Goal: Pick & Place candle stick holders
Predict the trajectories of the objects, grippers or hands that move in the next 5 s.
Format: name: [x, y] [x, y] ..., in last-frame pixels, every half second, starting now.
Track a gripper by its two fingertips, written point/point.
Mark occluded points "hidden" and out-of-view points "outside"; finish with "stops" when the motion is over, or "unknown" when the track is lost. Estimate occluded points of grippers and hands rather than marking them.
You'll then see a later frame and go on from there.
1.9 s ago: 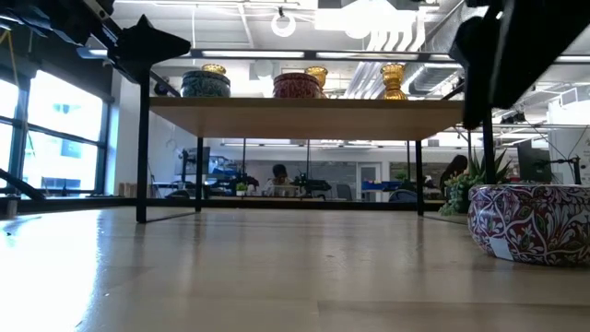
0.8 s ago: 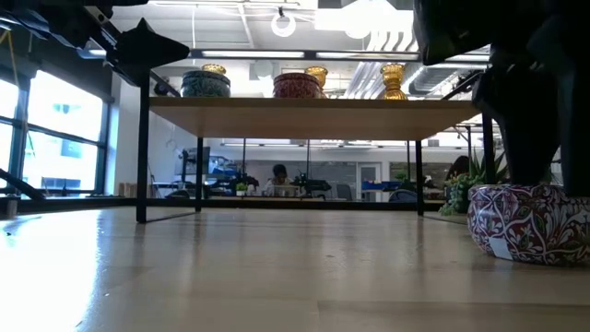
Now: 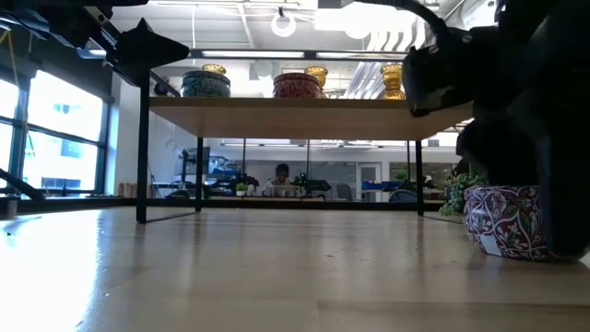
purple and white floral ceramic pot: [526, 223] [529, 218] [531, 213] [532, 179] [519, 102] [488, 40] [456, 22] [429, 44] [426, 69] [423, 78] [422, 78]
robot's right gripper: [528, 249]/[490, 243] [523, 247]/[491, 244] [523, 245]/[494, 243] [545, 207]/[508, 220] [543, 103]/[505, 147] [494, 27]/[467, 79] [452, 7]/[435, 50] [424, 49]/[417, 72] [422, 79]/[419, 97] [418, 86]/[417, 102] [416, 82]/[420, 102]

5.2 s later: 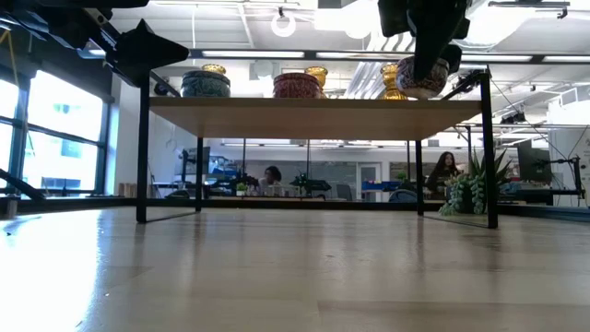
purple and white floral ceramic pot: [422, 77] [422, 77] [420, 81] [416, 86] stops
robot's left gripper: [191, 36]/outside [191, 36]/outside [191, 36]/outside [191, 36]/outside [191, 36]/outside [191, 36]/outside [191, 36]/outside [191, 36]/outside [191, 36]/outside [192, 36]/outside [210, 32]/outside
robot's right gripper: [414, 81]/[419, 101] [413, 82]/[419, 102] [409, 78]/[415, 100] [409, 78]/[416, 105] [402, 74]/[411, 98] [386, 25]/[394, 56] outside/[388, 20] outside/[410, 11] outside outside outside

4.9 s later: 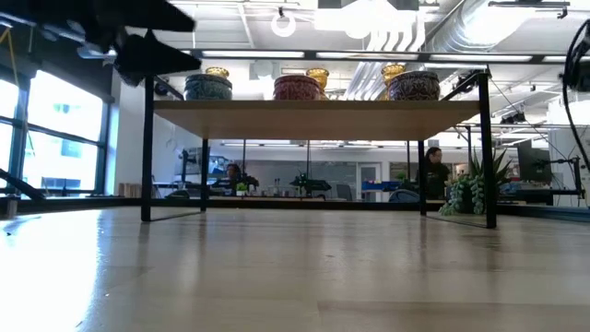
robot's left gripper: [205, 49]/[197, 9] [208, 18]/outside [209, 41]/[194, 11] [210, 43]/[203, 19] [210, 50]/[213, 37] [232, 58]/[219, 32] [223, 30]/[216, 12] [170, 14]/outside [151, 52]/[126, 30] [150, 64]/[126, 45] [155, 65]/[137, 50]
robot's right gripper: outside outside outside/[546, 20] outside/[510, 45] outside/[503, 51] [584, 7]/[498, 57] [588, 8]/[499, 59] outside/[502, 59] outside/[502, 57] [541, 32]/[479, 71] [528, 37]/[470, 75]

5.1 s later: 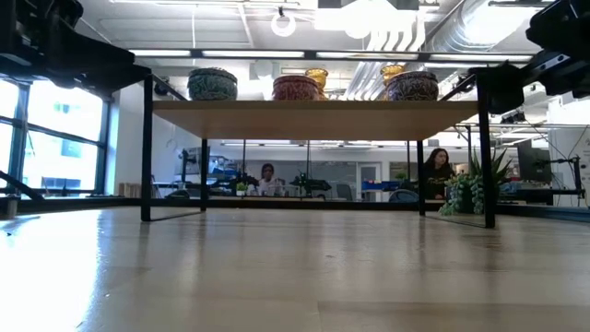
robot's left gripper: [156, 67]/[139, 52] [155, 70]/[139, 56] [155, 75]/[138, 60] [157, 66]/[142, 52] [153, 56]/[147, 50] [151, 55]/[151, 55] stops
robot's right gripper: [523, 40]/[468, 76] [504, 51]/[459, 81] [487, 57]/[453, 88] [486, 56]/[454, 86] [481, 60]/[463, 77] [473, 65]/[471, 67] [471, 70]/[470, 71] [468, 74]/[466, 75] stops

